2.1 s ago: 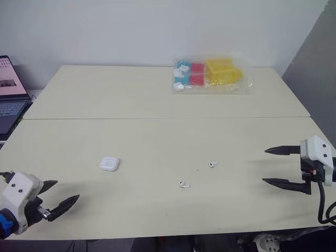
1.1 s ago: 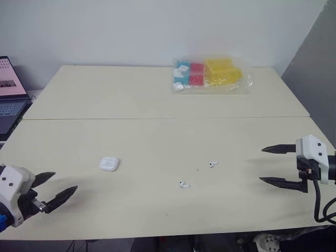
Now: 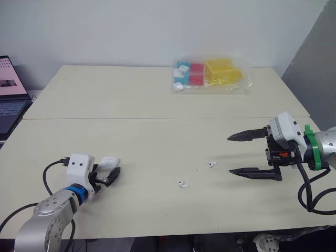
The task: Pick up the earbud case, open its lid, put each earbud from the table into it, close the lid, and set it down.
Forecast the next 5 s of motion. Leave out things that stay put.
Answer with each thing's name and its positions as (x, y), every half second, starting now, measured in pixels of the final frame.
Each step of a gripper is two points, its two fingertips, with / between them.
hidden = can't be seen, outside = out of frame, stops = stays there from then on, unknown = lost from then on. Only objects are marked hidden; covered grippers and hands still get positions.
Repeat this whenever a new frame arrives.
white earbud case: (110, 164) (114, 163) (133, 165) (168, 155) (184, 151) (185, 153) (185, 152) (200, 153) (206, 155) (200, 153) (198, 151)
left gripper: (98, 163)/(120, 167) (106, 160)/(127, 165) (126, 160)/(142, 169) (165, 146)/(174, 164) (184, 141)/(188, 163) (185, 142)/(187, 165) (186, 141)/(188, 164) (170, 150)/(174, 173) (177, 144)/(183, 168) (190, 140)/(196, 164) (191, 145)/(197, 162)
right gripper: (227, 139)/(229, 171) (224, 140)/(226, 172) (229, 141)/(227, 171) (213, 145)/(205, 163) (198, 149)/(187, 160) (189, 153)/(179, 161) (190, 154)/(181, 159) (203, 152)/(197, 160) (208, 150)/(205, 161) (203, 147)/(201, 159) (201, 145)/(198, 158)

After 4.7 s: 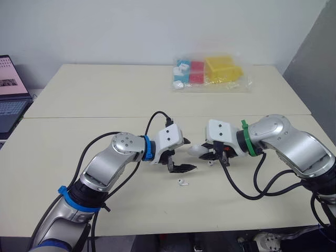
white earbud case: (198, 151) (197, 152) (199, 151) (195, 147) (193, 147) (193, 149) (178, 143) (164, 137) (164, 139) stops
white earbud: (213, 164) (213, 164) (213, 164) (213, 164) (213, 164) (213, 164) (213, 164) (213, 164) (212, 163) (217, 165) (242, 175)
left gripper: (191, 143)/(197, 167) (192, 146)/(198, 159) (193, 147)/(199, 157) (191, 145)/(196, 153) (191, 146)/(196, 154) (190, 151)/(195, 159) (176, 146)/(181, 153) (162, 141)/(168, 146) (162, 143)/(168, 149) stops
right gripper: (201, 145)/(198, 158) (201, 145)/(198, 158) (202, 145)/(200, 160) (212, 136)/(213, 159) (201, 127)/(201, 154) (194, 121)/(194, 147) (205, 132)/(205, 157) (215, 146)/(216, 168) (208, 154)/(210, 171) (211, 163)/(212, 168) (236, 172)/(237, 180)

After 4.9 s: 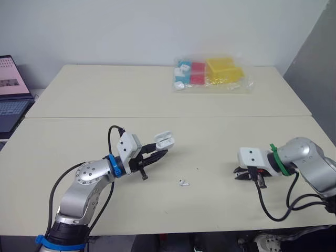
white earbud case: (164, 141) (164, 143) (163, 146) (164, 147) (164, 147) (165, 147) (170, 140) (176, 131) (178, 127) stops
white earbud: (240, 174) (251, 180) (263, 186) (266, 187) (265, 184) (264, 182) (234, 158) (198, 129) (183, 120) (182, 123) (184, 125)
left gripper: (162, 145)/(168, 150) (162, 147)/(167, 152) (161, 150)/(167, 155) (161, 151)/(167, 156) (162, 151)/(168, 156) (163, 151)/(168, 156) (168, 144)/(173, 149) (173, 136)/(180, 141) (176, 132)/(183, 138) stops
right gripper: (233, 172)/(235, 178) (247, 172)/(248, 185) (262, 171)/(261, 191) (266, 173)/(265, 191) (263, 175)/(262, 188) (260, 178)/(259, 185) (231, 154)/(230, 161) (197, 124)/(193, 132) (182, 115)/(178, 122) (182, 119)/(178, 125) (184, 121)/(180, 127)

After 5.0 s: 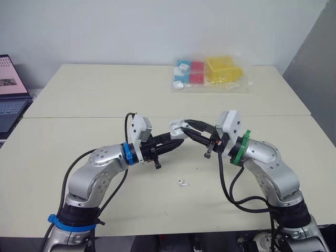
white earbud case: (179, 129) (174, 130) (169, 131) (163, 131) (165, 133) (166, 134) (165, 136) (167, 140) stops
white earbud: (184, 125) (179, 127) (173, 129) (168, 131) (169, 132) (170, 134) (170, 136) (171, 140) stops
white earbud: (184, 184) (184, 184) (184, 184) (184, 184) (212, 190) (243, 194) (260, 196) stops
left gripper: (177, 134)/(184, 140) (172, 134)/(179, 140) (167, 135)/(174, 140) (162, 135)/(169, 140) (163, 137)/(169, 142) (163, 138)/(170, 143) (163, 141)/(170, 145) (164, 144)/(171, 149) stops
right gripper: (184, 121)/(180, 127) (183, 137)/(179, 147) (182, 154)/(178, 166) (181, 171)/(177, 186) (208, 182)/(208, 193) (238, 190)/(240, 198) (254, 182)/(256, 196) (258, 177)/(259, 197) (261, 183)/(261, 203) (256, 189)/(256, 203) (257, 194)/(258, 201)

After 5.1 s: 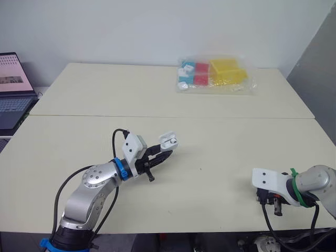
white earbud case: (169, 142) (176, 135) (182, 127) (185, 122) (184, 121) (183, 120) (187, 126) (196, 139) (200, 148) (201, 149) (195, 147)
white earbud: (174, 141) (182, 134) hidden hidden hidden hidden (192, 126) (201, 140) hidden hidden hidden
white earbud: (260, 198) (216, 155) (192, 129) (179, 115) (180, 119) (180, 121) (184, 128) (191, 141) hidden hidden hidden
left gripper: (166, 146)/(173, 151) (174, 139)/(181, 144) (179, 131)/(187, 137) (182, 126)/(189, 132) (181, 125)/(188, 131) (180, 125)/(187, 131) (184, 130)/(190, 137) (192, 142)/(198, 150) (195, 146)/(201, 155) (197, 149)/(202, 157) (194, 149)/(198, 153)
right gripper: (257, 194)/(258, 201) (214, 151)/(213, 158) (192, 126)/(188, 131) (179, 112)/(175, 117) (181, 114)/(174, 122) (186, 112)/(174, 126) (200, 104)/(190, 116) (206, 111)/(205, 113) (197, 135)/(197, 137) (202, 137)/(201, 139) (217, 148)/(217, 150)

